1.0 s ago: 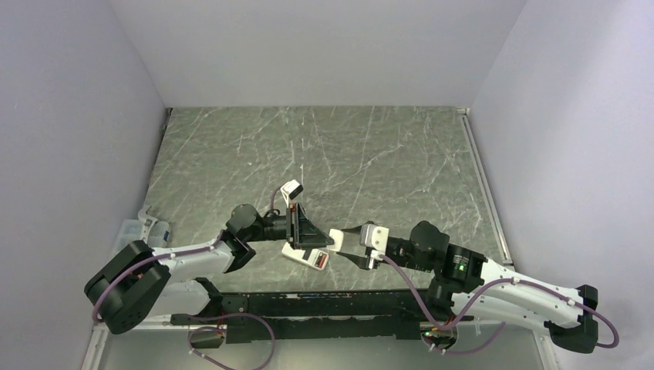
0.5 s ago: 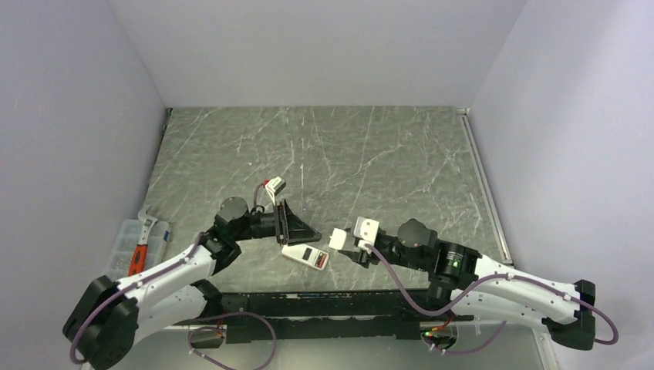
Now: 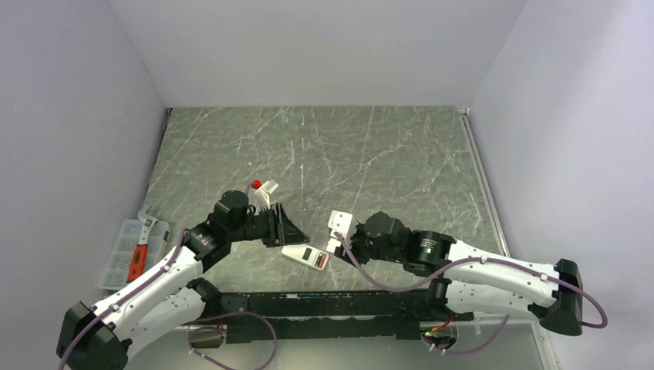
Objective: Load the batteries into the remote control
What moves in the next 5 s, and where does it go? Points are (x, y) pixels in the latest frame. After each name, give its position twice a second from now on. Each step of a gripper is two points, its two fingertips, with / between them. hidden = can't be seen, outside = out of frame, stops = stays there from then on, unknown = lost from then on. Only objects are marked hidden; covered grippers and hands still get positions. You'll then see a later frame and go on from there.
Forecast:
white battery cover: (334, 243) hidden hidden hidden hidden hidden hidden hidden hidden (319, 261) (319, 261)
robot's left gripper: (303, 240)/(309, 238) (291, 245)/(300, 244) (278, 249)/(294, 246) (276, 249)/(293, 247) (277, 247)/(294, 246) (279, 247)/(296, 245) stops
robot's right gripper: (336, 252)/(341, 236) (332, 261)/(336, 246) (323, 265)/(327, 250) (321, 266)/(325, 252) (320, 266)/(324, 251) (320, 266)/(324, 251) (321, 266)/(325, 252) (320, 266)/(325, 252) (316, 273)/(324, 244) (314, 266)/(324, 238) (319, 255)/(322, 248)

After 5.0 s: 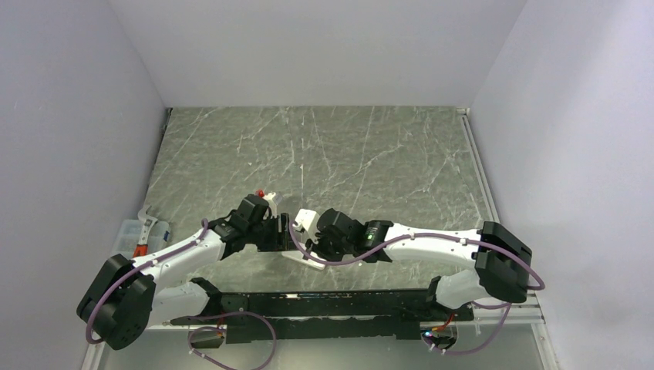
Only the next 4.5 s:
robot's left gripper: (282, 248)/(298, 247) (283, 248)/(298, 247) (283, 248)/(298, 247) (283, 249)/(298, 248) (283, 249)/(298, 248) (283, 249)/(294, 248) (282, 251)/(295, 250) (281, 246)/(295, 244) (277, 233)/(295, 230) (267, 218)/(290, 215)
robot's right gripper: (319, 255)/(322, 248) (323, 258)/(324, 256) (324, 259)/(326, 257) (326, 261)/(327, 258) (325, 262)/(327, 260) (324, 263)/(326, 260) (323, 263)/(327, 257) (324, 247)/(333, 234) (333, 238)/(352, 215) (344, 221)/(368, 201)

